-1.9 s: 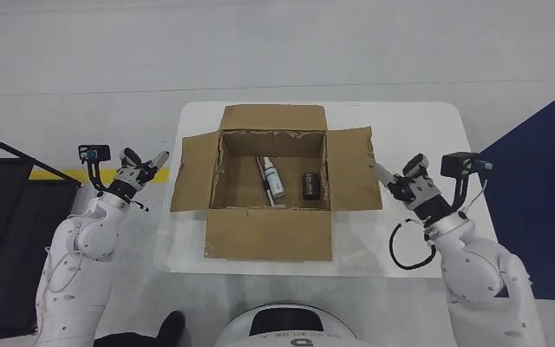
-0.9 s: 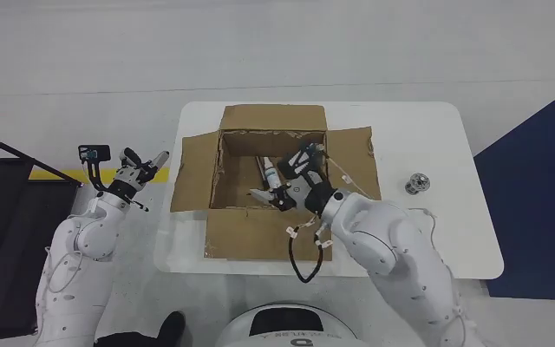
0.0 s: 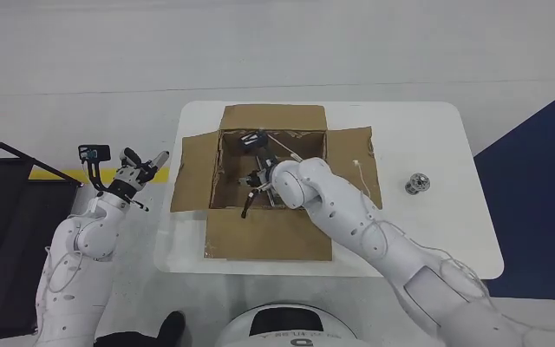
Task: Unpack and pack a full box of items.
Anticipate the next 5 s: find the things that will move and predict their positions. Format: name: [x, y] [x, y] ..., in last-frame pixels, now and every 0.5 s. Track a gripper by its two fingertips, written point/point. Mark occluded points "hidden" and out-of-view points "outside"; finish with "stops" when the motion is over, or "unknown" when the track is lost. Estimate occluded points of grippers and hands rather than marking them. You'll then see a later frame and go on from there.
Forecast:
white plastic bottle: hidden hidden hidden [264, 170] [284, 164] [317, 153] [355, 162] [394, 183] [436, 199] [447, 200] [447, 200]
robot's right gripper: [238, 182]/[276, 162] [248, 177]/[283, 160] [257, 178]/[274, 170] [258, 171]/[268, 166] [262, 166]/[272, 161] [311, 142]/[323, 137] [352, 151]/[364, 147] [381, 160]/[392, 157] [455, 193]/[464, 194] stops

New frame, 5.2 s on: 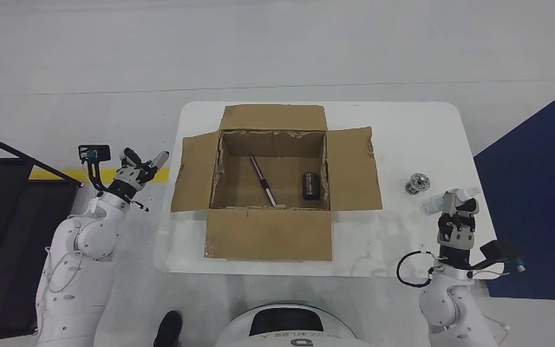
white plastic bottle: [447, 200] [447, 200] [447, 200] [453, 196] [461, 193] [468, 194] [475, 194] [468, 196] [445, 192] [432, 193] [428, 196]
robot's right gripper: [454, 191]/[463, 192] [454, 191]/[463, 192] [454, 191]/[463, 192] [459, 188]/[468, 189] [460, 182]/[470, 187] [457, 178]/[467, 183] [482, 186]/[491, 192] [473, 187]/[486, 192] [440, 180]/[452, 182] [427, 185]/[439, 186] [428, 188]/[440, 189]

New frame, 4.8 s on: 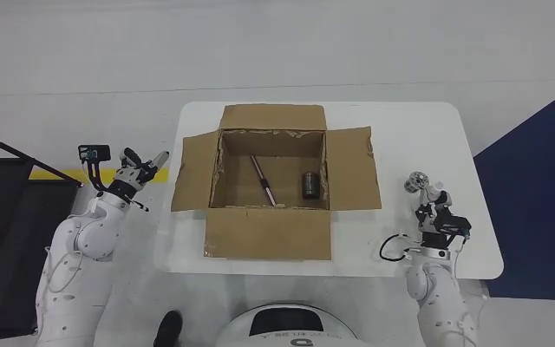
robot's right gripper: [428, 187]/[440, 188] [426, 190]/[442, 192] [428, 184]/[451, 189] [426, 184]/[458, 191] [453, 188]/[491, 202] [458, 187]/[495, 199] [385, 171]/[432, 153] [322, 178]/[367, 135] [233, 188]/[264, 136] [249, 182]/[286, 151] [246, 198]/[283, 168]

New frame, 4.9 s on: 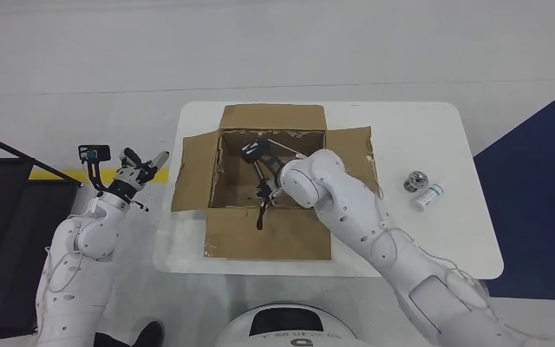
robot's right gripper: [249, 197]/[286, 167] [241, 205]/[275, 174] [250, 204]/[277, 178] [267, 196]/[278, 186] [268, 178]/[269, 177] [265, 172]/[267, 171] [249, 188]/[284, 157] [249, 191]/[285, 159] [254, 183]/[273, 169] [260, 185]/[274, 175] [260, 178]/[260, 178]

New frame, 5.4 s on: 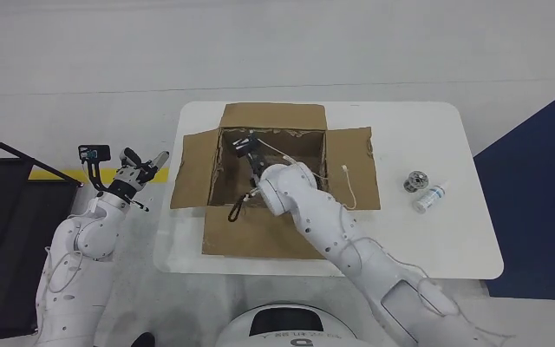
metal rod with black band: [260, 175] [279, 153] [346, 172] [414, 192] [403, 193] [388, 187] [383, 190] stops
robot's right gripper: [258, 171]/[259, 171] [278, 146]/[279, 146] [344, 139]/[346, 139] [414, 187]/[415, 187] [405, 186]/[407, 186] [391, 179]/[392, 180] [386, 183]/[387, 184] [391, 185]/[393, 186] [386, 184]/[400, 190] [391, 174]/[408, 179] [356, 182]/[400, 181]

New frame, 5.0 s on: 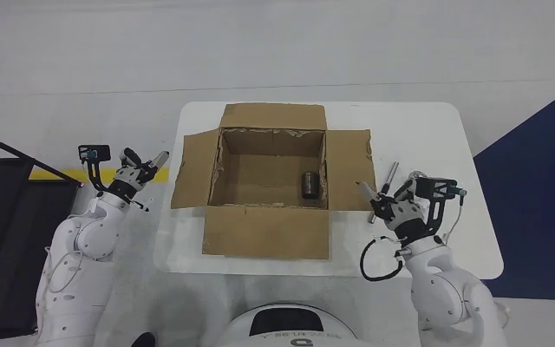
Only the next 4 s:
robot's right gripper: [356, 182]/[400, 181] [332, 172]/[381, 160] [322, 168]/[373, 156] [255, 176]/[309, 144] [254, 176]/[308, 143] [253, 177]/[307, 144] [254, 172]/[304, 149] [258, 179]/[305, 155] [267, 182]/[313, 166]

